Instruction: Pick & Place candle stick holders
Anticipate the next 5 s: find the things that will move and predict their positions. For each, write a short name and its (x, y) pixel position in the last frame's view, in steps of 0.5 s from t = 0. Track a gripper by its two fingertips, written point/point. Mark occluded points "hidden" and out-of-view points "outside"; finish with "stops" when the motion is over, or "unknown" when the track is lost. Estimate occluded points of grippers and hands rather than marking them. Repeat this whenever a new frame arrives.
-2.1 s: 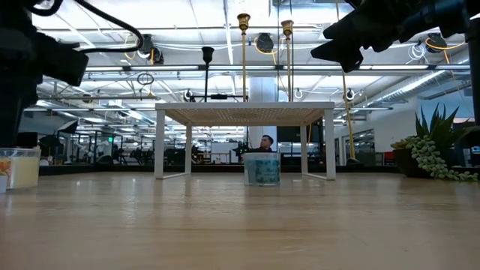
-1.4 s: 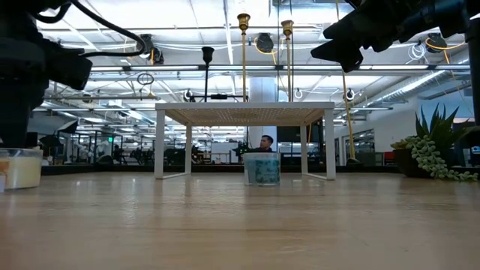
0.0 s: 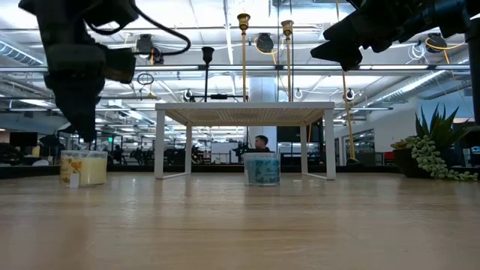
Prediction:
yellow candle in glass jar: (83, 168) (85, 168) (88, 167) (145, 83) (175, 69) (182, 77) (187, 84) (192, 92) stops
robot's left gripper: (92, 144)/(92, 140) (90, 161)/(91, 159) (92, 163)/(92, 162) (147, 84)/(147, 84) (173, 64)/(173, 64) (180, 92)/(181, 92) (187, 93)/(190, 91) (186, 85)/(190, 82) (173, 32)/(174, 25) (170, 26)/(171, 20) (170, 30)/(171, 25)
robot's right gripper: (323, 46)/(312, 61) (323, 46)/(312, 61) (323, 46)/(312, 61) (323, 46)/(312, 61) (322, 43)/(311, 59) (320, 38)/(309, 54) (320, 38)/(309, 54) (320, 39)/(309, 54) (306, 73)/(299, 87) (274, 110)/(266, 118) (269, 162)/(261, 157)

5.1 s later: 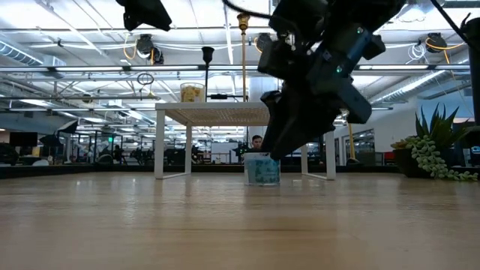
blue candle in glass jar: (262, 169) (262, 168) (262, 141) (254, 81) (248, 61) (250, 84) (251, 92) (251, 92) (251, 92) (248, 92) (245, 92)
robot's right gripper: (270, 168)/(262, 163) (269, 171)/(266, 168) (266, 164)/(266, 164) (256, 52)/(256, 52) (252, 57)/(252, 57) (251, 81)/(251, 81) (252, 88)/(252, 88) (250, 86)/(249, 86) (262, 68)/(260, 70) (266, 106)/(266, 105) (266, 99)/(267, 99)

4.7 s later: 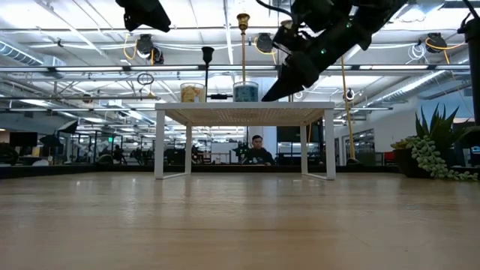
purple candle in glass jar: hidden hidden hidden hidden hidden hidden hidden (478, 119) (369, 70) (307, 82) (296, 91)
robot's right gripper: (264, 107)/(264, 106) (277, 61)/(275, 65) (419, 54)/(395, 71) outside outside outside outside outside (375, 57)/(374, 57) (306, 81)/(306, 81) (304, 93)/(304, 93)

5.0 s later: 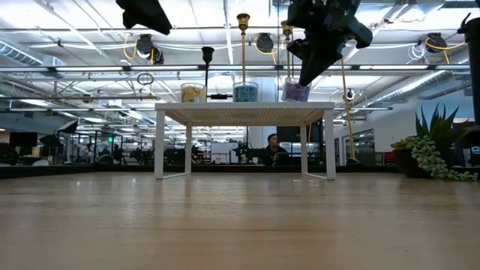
robot's left gripper: (170, 33)/(171, 29) (170, 33)/(171, 29) (170, 33)/(171, 29) (169, 33)/(171, 29) (167, 33)/(168, 27) (165, 35)/(165, 30) (165, 35)/(165, 30) (165, 35)/(165, 30) (162, 33)/(162, 28) (135, 5)/(134, 4) (126, 22)/(126, 21)
robot's right gripper: (304, 93)/(304, 93) (306, 91)/(303, 91) (300, 87)/(296, 87) (309, 63)/(306, 64) (309, 93)/(307, 93) (320, 75)/(318, 76) (324, 95)/(322, 95) (317, 93)/(316, 93) (317, 73)/(316, 73) (337, 38)/(337, 38) (349, 45)/(349, 45)

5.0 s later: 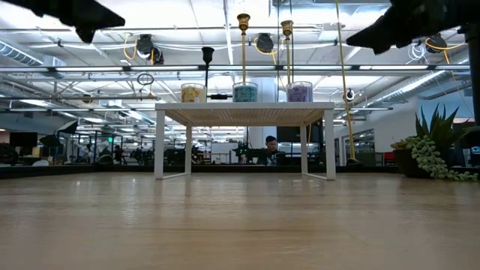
robot's left gripper: (126, 22)/(126, 21) (126, 44)/(126, 44) (128, 62)/(127, 62) (128, 70)/(127, 69) stops
robot's right gripper: (349, 45)/(349, 45) (363, 77)/(363, 77) (369, 89)/(369, 89) (368, 93)/(368, 93) stops

